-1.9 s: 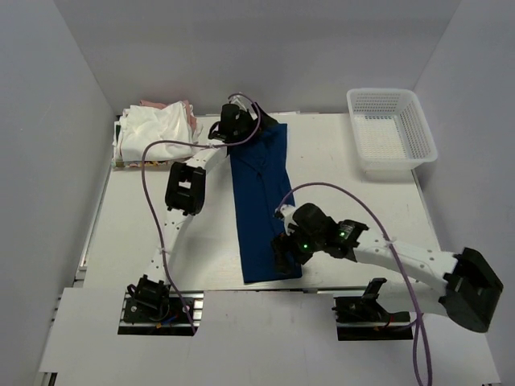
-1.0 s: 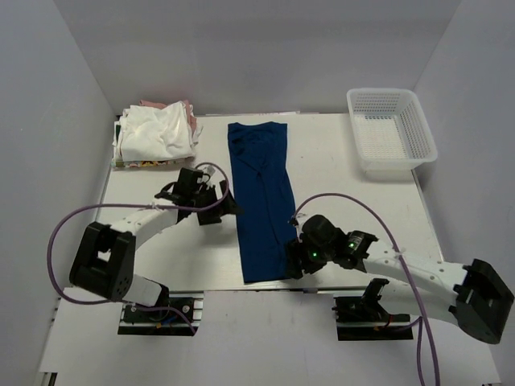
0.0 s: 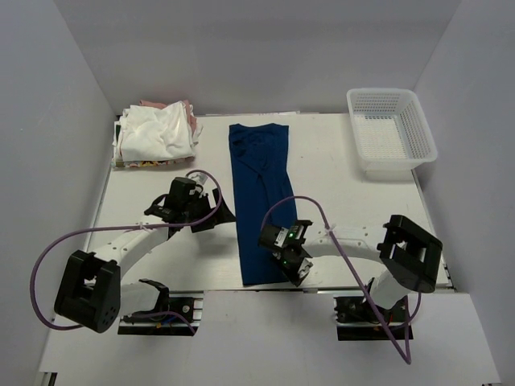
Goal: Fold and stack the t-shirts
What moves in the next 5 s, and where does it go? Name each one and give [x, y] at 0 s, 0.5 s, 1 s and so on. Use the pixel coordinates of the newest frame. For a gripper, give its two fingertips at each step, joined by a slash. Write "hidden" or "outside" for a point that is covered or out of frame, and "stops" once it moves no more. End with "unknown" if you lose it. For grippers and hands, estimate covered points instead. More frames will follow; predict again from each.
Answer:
blue t-shirt with cartoon print: [263, 203] [264, 205] [264, 205] [264, 205] [265, 206] [268, 210] stops
robot's left gripper: [214, 226]/[235, 219] [213, 229]/[235, 223] [213, 243]/[234, 236] [226, 279]/[246, 273] [244, 289]/[254, 287] [251, 289]/[251, 289] [251, 289]/[251, 289] [251, 289]/[251, 289] [253, 281]/[254, 281] [258, 272]/[258, 272] [255, 275]/[256, 275]
robot's right gripper: [297, 283]/[297, 283] [278, 279]/[280, 277] [259, 284]/[276, 265] [290, 274]/[310, 265] [292, 273]/[302, 271] [303, 281]/[303, 281] [315, 291]/[317, 291] [299, 285]/[310, 284] [299, 272]/[299, 272] [297, 264]/[305, 261] [291, 293]/[308, 280]

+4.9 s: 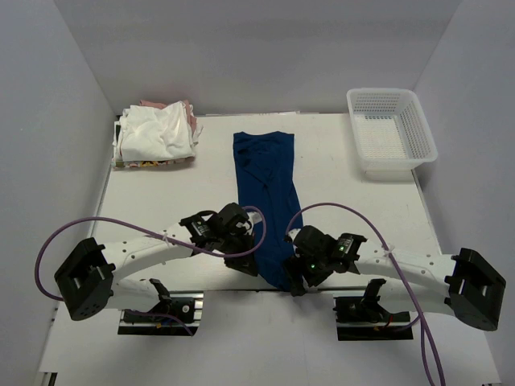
blue t-shirt with cartoon print: [270, 210] [270, 210] [267, 199] [268, 186] stops
robot's left gripper: [256, 274]/[256, 274] [253, 276]/[254, 276] [252, 261]/[253, 261] [249, 212]/[249, 212] [245, 199]/[246, 199] [236, 175]/[258, 169] [215, 192]/[238, 185] [201, 227]/[225, 218] [199, 227]/[223, 218] [223, 226]/[244, 221] [239, 231]/[254, 229]
robot's right gripper: [292, 293]/[310, 280] [296, 287]/[296, 287] [294, 254]/[294, 254] [292, 208]/[292, 208] [288, 193]/[288, 193] [272, 173]/[294, 170] [272, 206]/[292, 199] [253, 203]/[271, 196] [254, 158]/[275, 156] [291, 193]/[314, 195] [288, 218]/[308, 219]

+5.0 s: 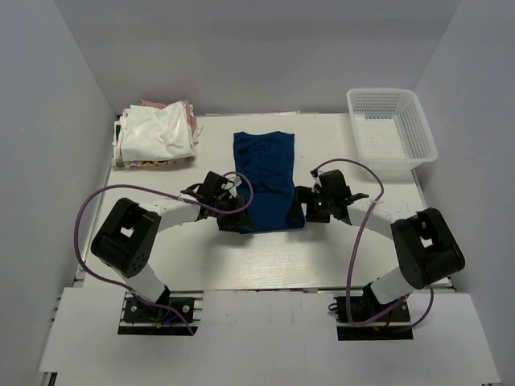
blue t-shirt with cartoon print: [268, 183] [271, 187] [273, 202] [272, 190] [271, 184] [271, 179] [270, 176] [270, 175] [270, 185] [266, 211] [266, 210]
robot's left gripper: [240, 231]/[253, 229] [246, 233]/[246, 233] [249, 237]/[249, 237] [248, 199]/[248, 199] [249, 167]/[249, 167] [247, 158]/[247, 158] [227, 144]/[248, 138] [246, 173]/[264, 169] [248, 196]/[265, 193] [229, 204]/[251, 201] [235, 196]/[239, 196]
robot's right gripper: [287, 217]/[307, 219] [298, 228]/[298, 228] [302, 240]/[302, 240] [294, 207]/[294, 207] [300, 181]/[300, 181] [297, 162]/[297, 162] [287, 137]/[302, 142] [279, 171]/[295, 172] [278, 202]/[292, 203] [282, 208]/[300, 206] [283, 186]/[292, 186]

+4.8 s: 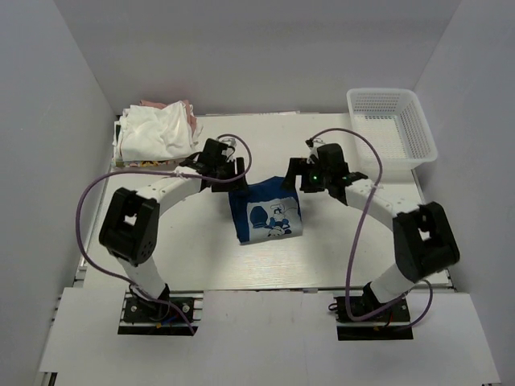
blue t-shirt with cartoon print: [266, 211] [266, 209] [264, 204] [261, 200] [261, 198] [261, 197] [262, 196] [263, 197] [264, 197] stops
robot's left gripper: [230, 190]/[248, 188] [237, 194]/[237, 194] [235, 173]/[235, 173] [213, 173]/[236, 167] [233, 169]/[255, 166] [235, 179]/[256, 175] [222, 169]/[245, 164] [254, 220]/[270, 217] [238, 217]/[259, 215] [220, 209]/[243, 202] [243, 200]/[253, 197]
robot's right gripper: [281, 185]/[301, 185] [288, 187]/[288, 187] [288, 173]/[288, 173] [276, 173]/[296, 174] [266, 165]/[283, 164] [267, 170]/[282, 175] [272, 170]/[287, 169] [273, 211]/[283, 215] [278, 210]/[290, 213] [289, 190]/[305, 184] [298, 190]/[317, 184]

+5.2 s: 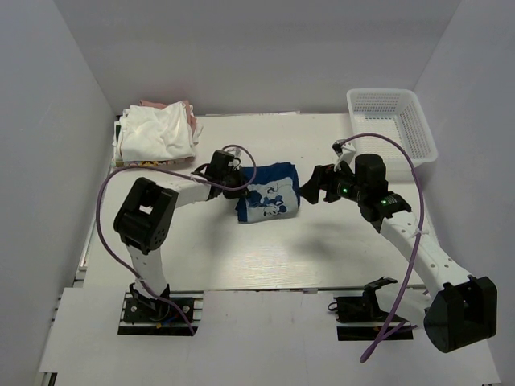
blue t-shirt with cartoon print: [268, 192] [242, 167] [208, 152] [199, 109] [190, 107] [173, 117] [161, 124] [157, 126] stops
robot's left gripper: [248, 194]/[248, 194] [231, 154]/[233, 155] [192, 137]/[194, 138] [175, 78]/[177, 79] [172, 98]/[174, 99] [141, 110]/[143, 111] [138, 125]/[140, 125] [131, 127]/[134, 127] [118, 128]/[144, 127] [112, 99]/[139, 94] [153, 119]/[175, 118]
robot's right gripper: [299, 189]/[318, 184] [300, 189]/[320, 183] [301, 190]/[321, 185] [302, 193]/[323, 188] [300, 189]/[321, 186] [296, 183]/[317, 181] [293, 178]/[313, 175] [291, 179]/[311, 176] stops

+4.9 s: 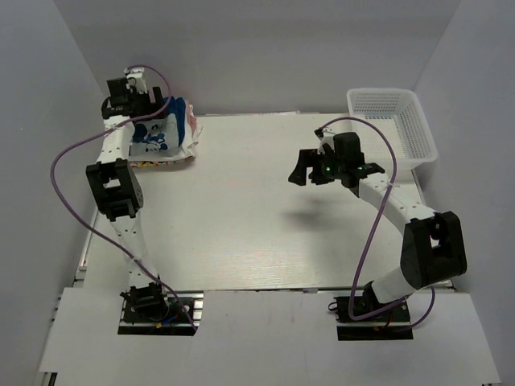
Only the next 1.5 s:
robot's left gripper: [146, 113]/[169, 111] [156, 118]/[178, 116] [130, 103]/[157, 97] [126, 160]/[151, 146]
robot's right gripper: [290, 178]/[309, 175] [289, 184]/[307, 181] [289, 184]/[307, 179] [300, 187]/[319, 184]

